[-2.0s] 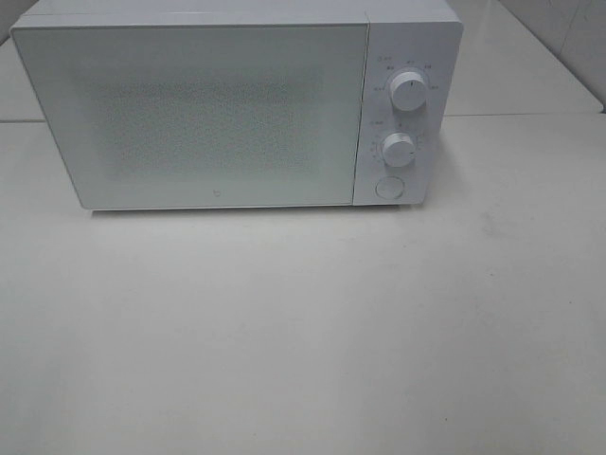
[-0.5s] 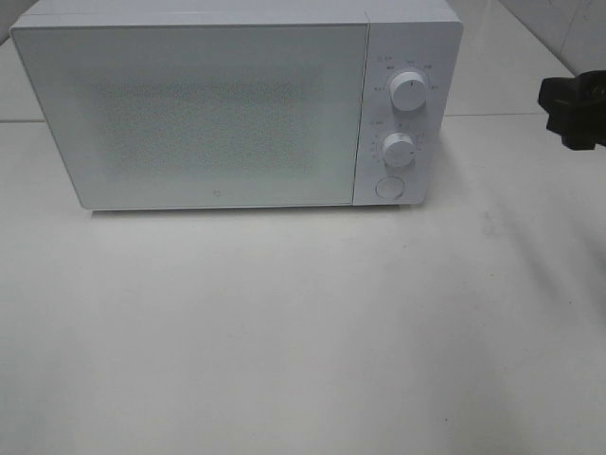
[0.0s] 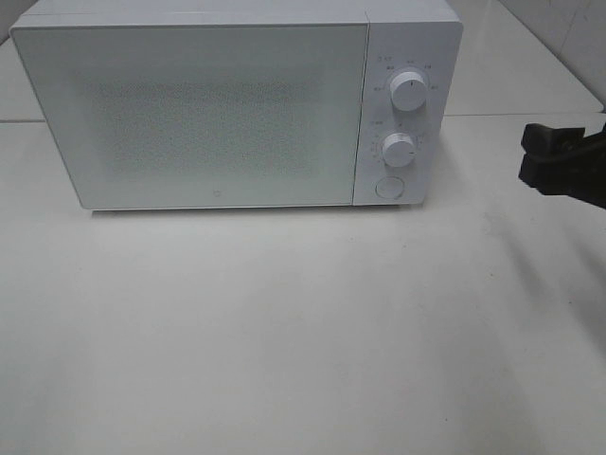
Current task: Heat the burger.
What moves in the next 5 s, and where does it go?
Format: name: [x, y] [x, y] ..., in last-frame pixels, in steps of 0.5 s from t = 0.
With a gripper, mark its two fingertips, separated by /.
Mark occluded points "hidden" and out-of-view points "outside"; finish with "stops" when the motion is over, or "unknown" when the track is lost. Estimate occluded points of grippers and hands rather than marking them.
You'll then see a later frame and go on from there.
right gripper: [528, 133]/[532, 140] [465, 176]/[469, 180] [424, 200]/[429, 202] [433, 205]/[436, 209] [444, 213]/[447, 219] [427, 214]/[429, 221] [408, 199]/[409, 205] [402, 195]/[403, 202] [396, 192]/[397, 198] [390, 188]/[391, 194] [388, 186]/[389, 191]

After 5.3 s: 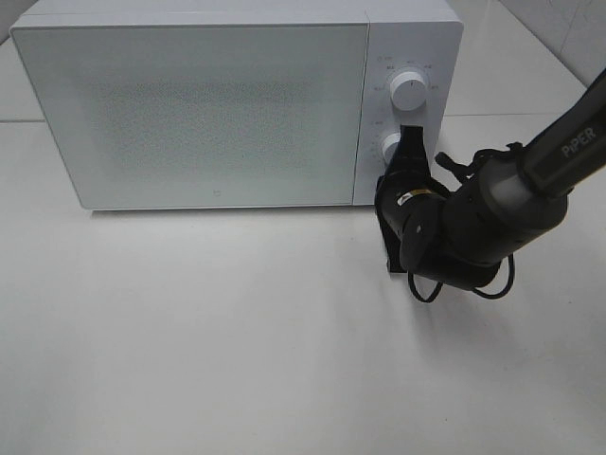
white microwave door: [199, 118] [194, 128] [181, 161] [129, 201] [85, 222] [80, 226] stops
right gripper: [386, 184]/[387, 190] [386, 183]/[387, 189] [385, 185]/[385, 190] [384, 185]/[385, 191] [385, 184]/[386, 189] [381, 191]/[383, 196] [363, 216]/[367, 221] [348, 255]/[358, 255] [374, 274]/[388, 259] [390, 277]/[383, 235] [390, 270]/[365, 210]

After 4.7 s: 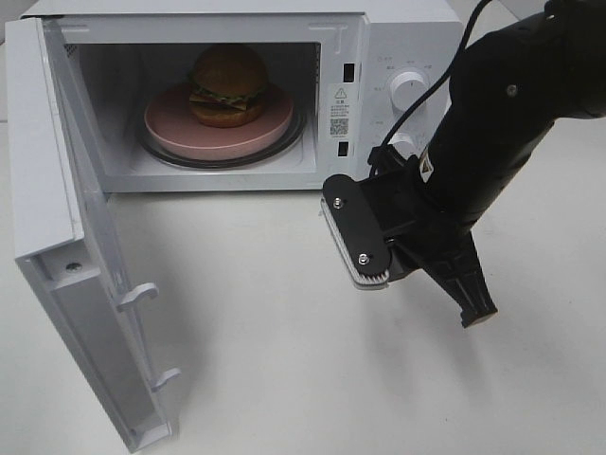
right gripper: [396, 275]/[373, 223] [385, 266]/[359, 199] [371, 232]/[350, 166] [329, 208]/[311, 145] [290, 192]/[275, 132] [266, 183]/[254, 125] [246, 181]/[236, 125] [241, 180]/[233, 124] [242, 173]/[236, 128] [241, 155]/[239, 144] [241, 156]/[240, 147]

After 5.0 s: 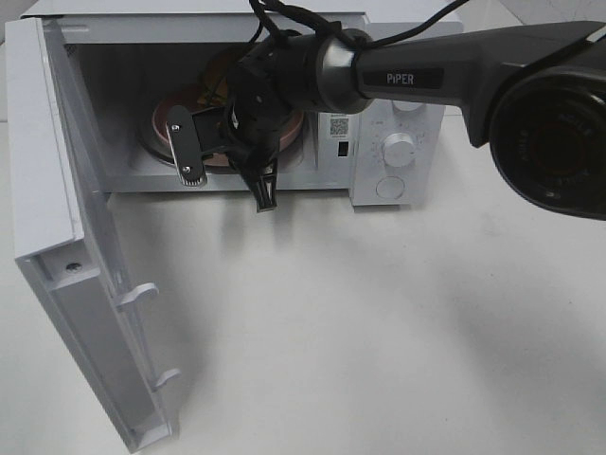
pink plate: [228, 124] [228, 130] [226, 142] [232, 156] [255, 162] [307, 173] [378, 189] [449, 205] [544, 241] [604, 229] [604, 237]
burger: [238, 88] [237, 93] [234, 104] [239, 115] [261, 116] [311, 121] [380, 129] [449, 136] [536, 174] [604, 166] hidden
right gripper: [241, 156]/[240, 147] [244, 164]/[241, 155] [246, 180]/[243, 170] [263, 199]/[260, 188] [304, 205]/[300, 193] [362, 229]/[356, 215] [433, 265]/[424, 247] [504, 301]/[492, 280] [589, 349]/[580, 324] outside outside

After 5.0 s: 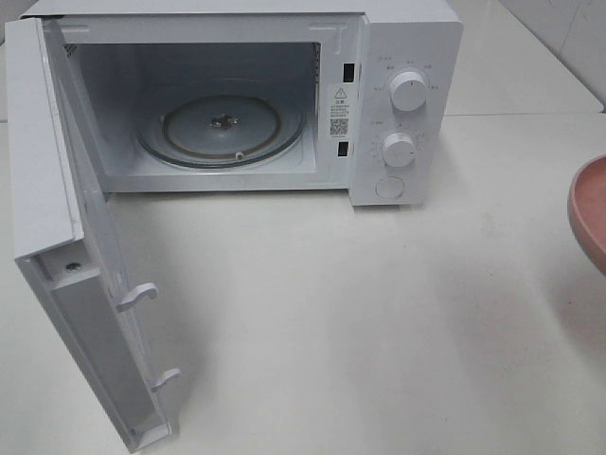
pink plate: [604, 237] [604, 246] hidden hidden hidden hidden hidden [604, 315] stops
right gripper: outside outside outside outside [604, 339]/[604, 322] [598, 339]/[604, 319] [585, 338]/[604, 314] [572, 337]/[604, 308] [593, 359]/[604, 329] [604, 372]/[604, 341] outside

